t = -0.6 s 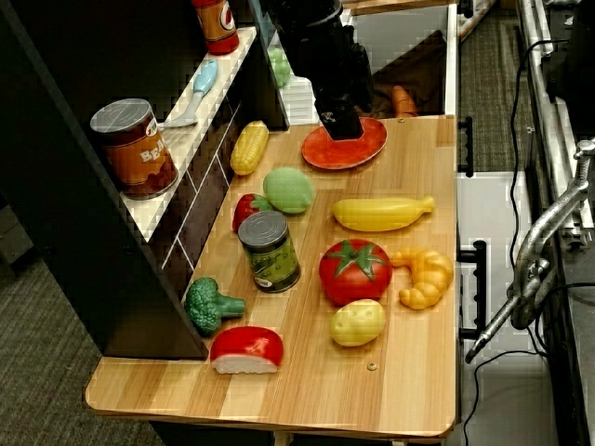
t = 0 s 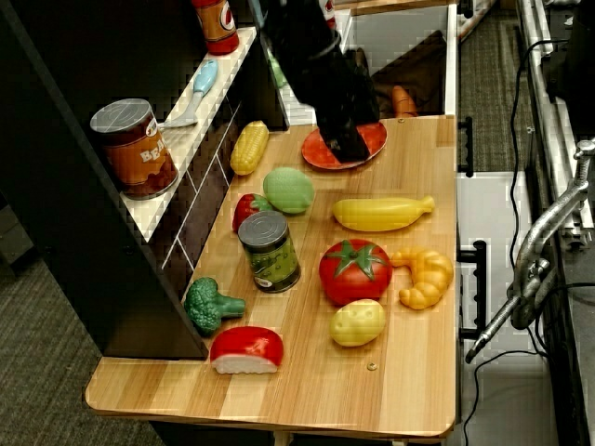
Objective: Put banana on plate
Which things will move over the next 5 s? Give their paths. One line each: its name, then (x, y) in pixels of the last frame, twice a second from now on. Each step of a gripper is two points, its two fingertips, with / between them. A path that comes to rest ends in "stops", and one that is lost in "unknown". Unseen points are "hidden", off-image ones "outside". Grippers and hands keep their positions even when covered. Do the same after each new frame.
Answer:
yellow toy banana: (381, 214) (382, 212) (382, 210) (383, 208) (382, 210) (381, 213) (379, 216) (379, 194) (390, 162) (416, 118) (403, 106)
black robot gripper: (353, 160)/(369, 125) (359, 178)/(375, 143) (365, 195)/(381, 162) (371, 213)/(387, 181) (372, 223)/(387, 190) (371, 232)/(386, 197) (371, 241)/(386, 203) (372, 216)/(386, 181) (382, 183)/(394, 149) (405, 137)/(416, 105) (392, 124)/(403, 93)

